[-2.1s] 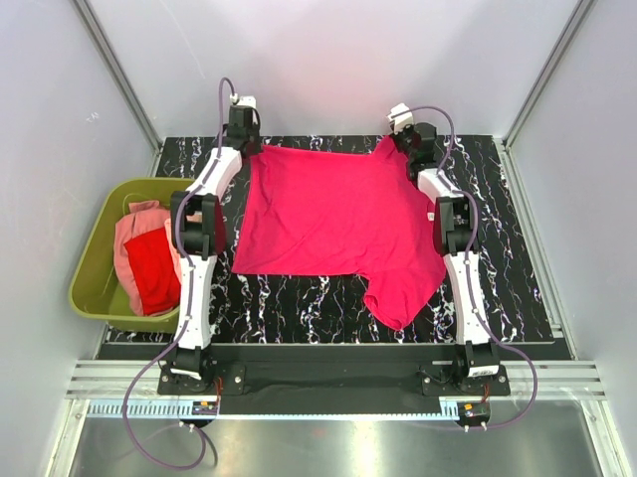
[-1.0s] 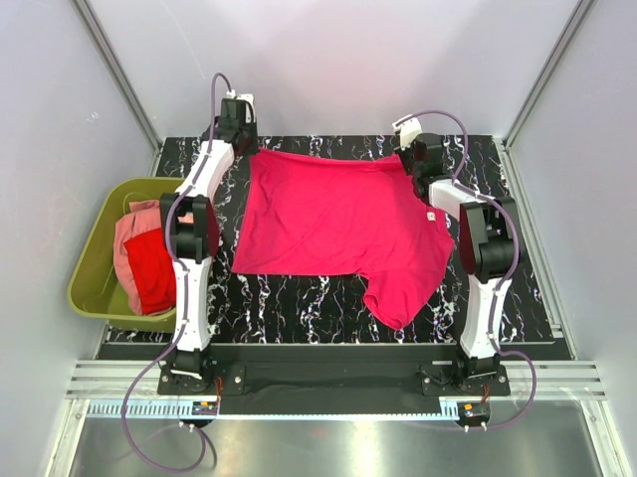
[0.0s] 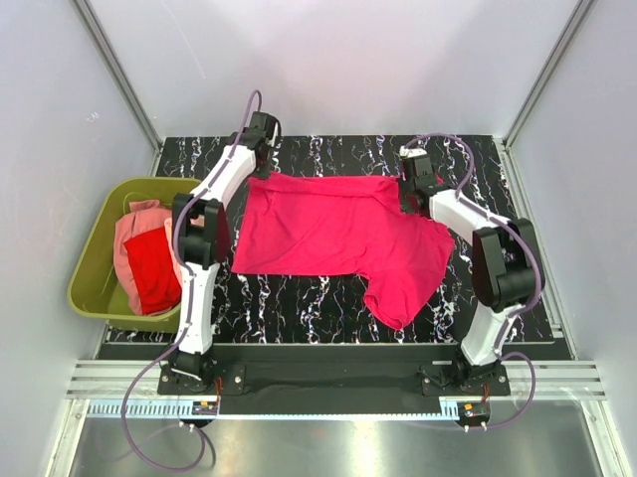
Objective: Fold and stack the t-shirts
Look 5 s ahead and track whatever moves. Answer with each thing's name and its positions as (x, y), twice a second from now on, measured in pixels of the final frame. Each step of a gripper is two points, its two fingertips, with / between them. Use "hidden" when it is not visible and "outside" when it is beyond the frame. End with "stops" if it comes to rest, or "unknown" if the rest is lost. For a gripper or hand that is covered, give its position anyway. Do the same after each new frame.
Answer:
robot's left gripper: (249, 175)/(257, 177) (275, 176)/(287, 176) (272, 221)/(284, 219) (263, 238)/(277, 236) (262, 242)/(276, 240) (264, 243)/(281, 242) (260, 266)/(275, 266) (257, 262)/(273, 262) (272, 256)/(286, 256) (256, 265)/(271, 266) (250, 265)/(265, 266)
robot's right gripper: (409, 206)/(410, 206) (430, 205)/(435, 207) (446, 237)/(456, 242) (453, 248)/(456, 249) (462, 233)/(465, 234) (442, 242)/(448, 247) (425, 310)/(425, 310) (435, 300)/(435, 300) (401, 306)/(401, 306) (413, 324)/(413, 324) (418, 327)/(418, 327)

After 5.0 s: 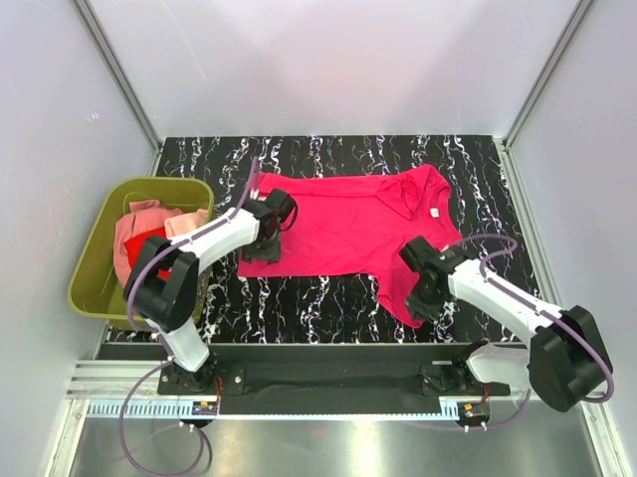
robot's left gripper: (252, 261)/(267, 261) (261, 262)/(274, 261) (255, 266)/(269, 264) (251, 259)/(270, 258) (254, 189)/(274, 185) (265, 189)/(282, 185) (268, 188)/(285, 184) (268, 189)/(285, 186) (266, 194)/(283, 191) (258, 196)/(275, 192) (259, 182)/(274, 178)
robot's right gripper: (414, 318)/(414, 318) (400, 300)/(400, 300) (399, 306)/(399, 306) (400, 304)/(403, 305) (430, 207)/(440, 212) (419, 182)/(429, 185) (414, 194)/(423, 196) (418, 197)/(419, 197) (426, 210)/(426, 210) (429, 232)/(429, 232) (426, 220)/(435, 222)

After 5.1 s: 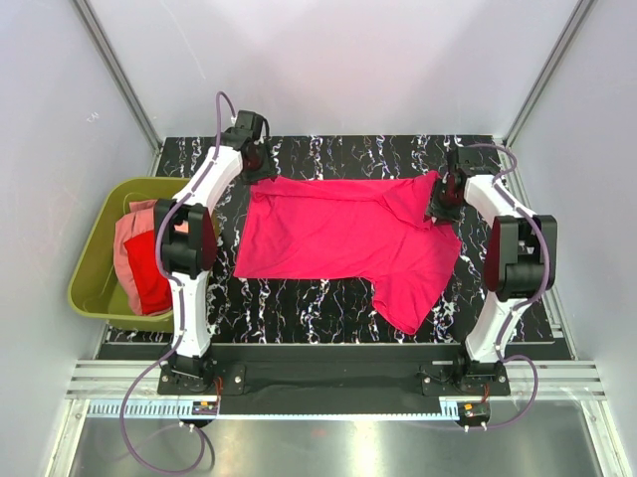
bright pink t-shirt: (354, 237) (354, 237) (355, 237) (362, 237) (376, 235) (385, 234) stops
robot's left gripper: (257, 183)/(272, 179) (252, 185)/(267, 184) (251, 191)/(267, 192) (259, 204)/(275, 204) (265, 192)/(279, 193) (269, 194)/(282, 197) (275, 191)/(287, 196) (271, 188)/(282, 193) (275, 191)/(283, 195) (279, 189)/(279, 189) (278, 183)/(278, 183)
robot's right gripper: (426, 220)/(435, 224) (427, 226)/(436, 229) (435, 226)/(435, 226) (444, 226)/(444, 226) (464, 217)/(464, 217) (462, 216)/(462, 216) (463, 209)/(463, 209) (463, 209)/(463, 209) (463, 205)/(463, 205) (466, 196)/(466, 196) (468, 194)/(468, 194)

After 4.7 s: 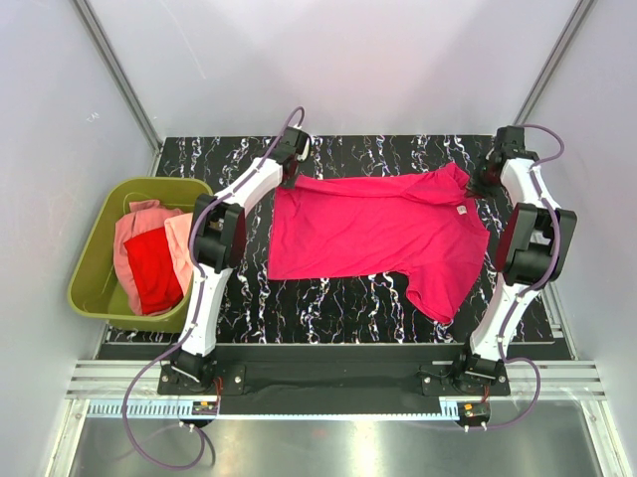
robot's left gripper: (279, 184)/(279, 184) (278, 182)/(278, 182) (283, 180)/(283, 180) (275, 202)/(275, 202) (275, 201)/(275, 201) (274, 208)/(274, 208) (269, 215)/(279, 222) (280, 184)/(295, 185) (284, 195)/(298, 194) (276, 196)/(291, 194) (275, 196)/(289, 193)
robot's right gripper: (467, 196)/(467, 196) (471, 192)/(471, 192) (480, 193)/(480, 193) (476, 222)/(476, 222) (476, 228)/(476, 228) (474, 237)/(474, 237) (469, 238)/(476, 243) (457, 193)/(469, 199) (457, 191)/(459, 192) (468, 199)/(468, 199) (464, 210)/(464, 210)

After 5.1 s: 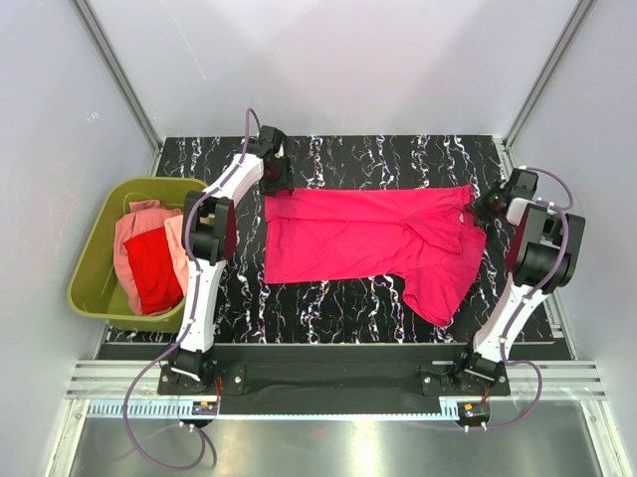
robot's left gripper: (274, 196)/(289, 193) (274, 196)/(289, 193) (274, 195)/(290, 193) (274, 195)/(290, 192) (275, 195)/(290, 192) (275, 195)/(290, 192) (273, 195)/(288, 192) (270, 191)/(289, 186) (289, 221)/(308, 219) (290, 232)/(309, 230) (290, 229)/(309, 227)
robot's right gripper: (467, 208)/(467, 208) (468, 200)/(469, 200) (473, 176)/(480, 184) (467, 187)/(474, 195) (467, 174)/(474, 182) (464, 189)/(467, 191) (467, 191)/(467, 191) (480, 179)/(486, 188) (460, 229)/(467, 238) (436, 235)/(444, 242) (415, 233)/(428, 234)

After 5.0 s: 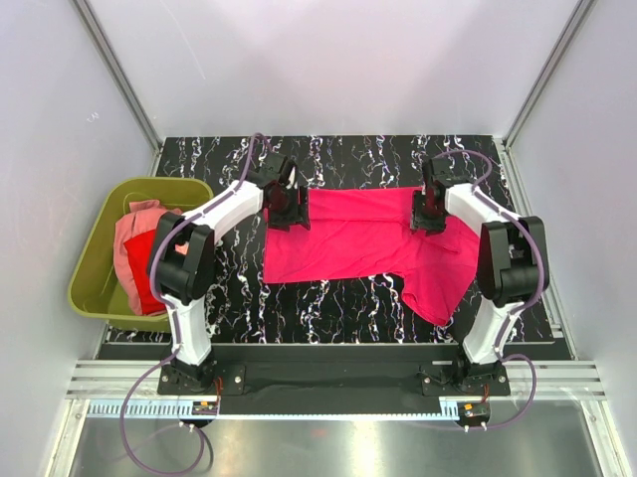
robot's left gripper: (290, 229)/(309, 227) (289, 229)/(308, 227) (288, 229)/(307, 227) (275, 239)/(295, 237) (268, 246)/(288, 244) (282, 208)/(301, 206) (276, 206)/(295, 203) (273, 203)/(291, 198) (267, 204)/(287, 199) (262, 259)/(282, 256) (263, 264)/(284, 259)
robot's right gripper: (415, 233)/(427, 234) (424, 235)/(434, 234) (422, 237)/(424, 237) (420, 237)/(420, 237) (413, 243)/(420, 243) (462, 214)/(471, 219) (463, 208)/(467, 211) (471, 203)/(472, 204) (484, 200)/(490, 208) (442, 282)/(447, 291) (444, 305)/(451, 320)

